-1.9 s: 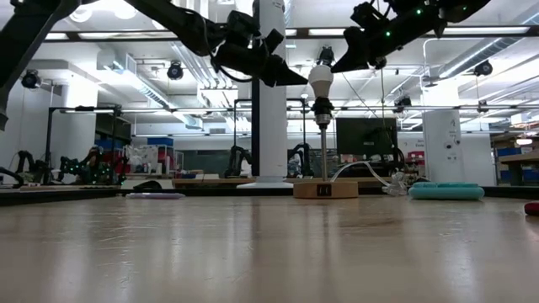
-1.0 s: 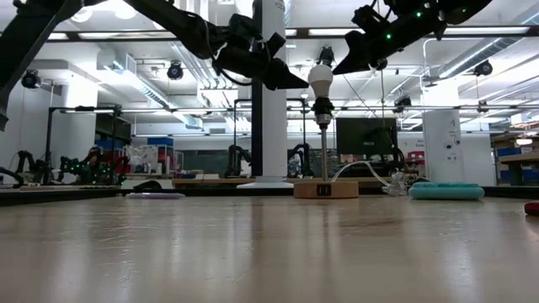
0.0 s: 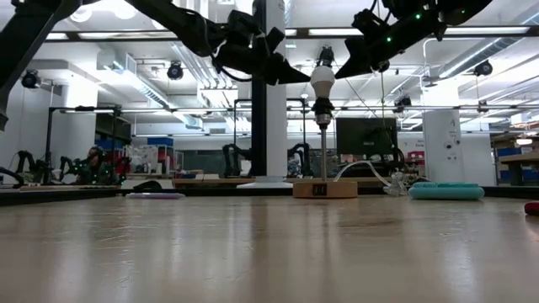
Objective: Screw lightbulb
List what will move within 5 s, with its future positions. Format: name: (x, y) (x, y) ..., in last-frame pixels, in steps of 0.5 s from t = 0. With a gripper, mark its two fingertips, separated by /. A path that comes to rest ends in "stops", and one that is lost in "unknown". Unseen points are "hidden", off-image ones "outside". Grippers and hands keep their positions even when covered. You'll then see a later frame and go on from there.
robot's left gripper: (311, 80)/(311, 80) (306, 87)/(306, 87) (309, 80)/(309, 80) (308, 81)/(308, 81) (307, 77)/(307, 77) (308, 82)/(308, 82) (306, 80)/(306, 80) (306, 84)/(306, 84) (307, 82)/(307, 82) (300, 81)/(300, 81) (310, 80)/(310, 80)

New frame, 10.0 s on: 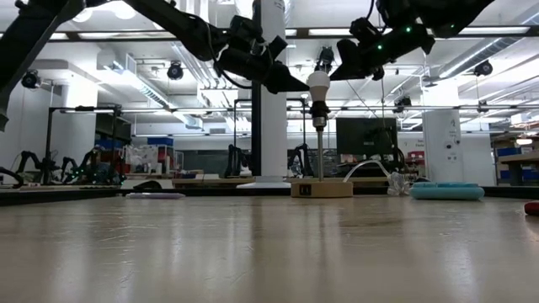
robot's left gripper: (309, 89)/(309, 89) (307, 91)/(307, 91) (306, 78)/(306, 78) (309, 86)/(309, 86) (308, 87)/(308, 87) (306, 88)/(306, 88) (306, 84)/(306, 84) (305, 80)/(305, 80) stops
robot's right gripper: (331, 77)/(331, 77) (330, 76)/(330, 76) (342, 77)/(342, 77) (334, 81)/(334, 81) (330, 79)/(330, 79) (328, 77)/(328, 77) (338, 78)/(338, 78) (341, 76)/(341, 76) (333, 81)/(333, 81) (330, 79)/(330, 79) (334, 83)/(334, 83)

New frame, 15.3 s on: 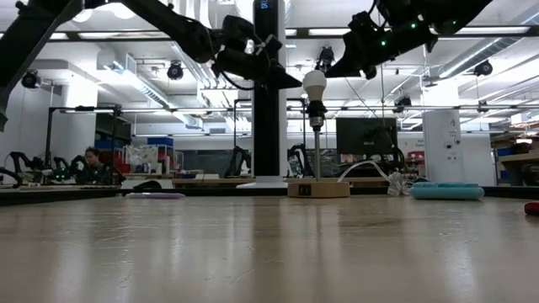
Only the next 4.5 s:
robot's left gripper: (301, 84)/(301, 84) (305, 84)/(305, 84) (301, 87)/(301, 87) (306, 86)/(306, 86) (297, 86)/(297, 86) (304, 83)/(304, 83) (302, 80)/(302, 80) (305, 88)/(305, 88) (308, 87)/(308, 87) (291, 92)/(291, 92)
robot's right gripper: (328, 73)/(328, 73) (328, 78)/(328, 78) (331, 81)/(331, 81) (328, 76)/(328, 76) (328, 77)/(328, 77) (329, 78)/(329, 78) (331, 84)/(331, 84) (325, 72)/(325, 72) (325, 72)/(325, 72) (339, 86)/(339, 86)

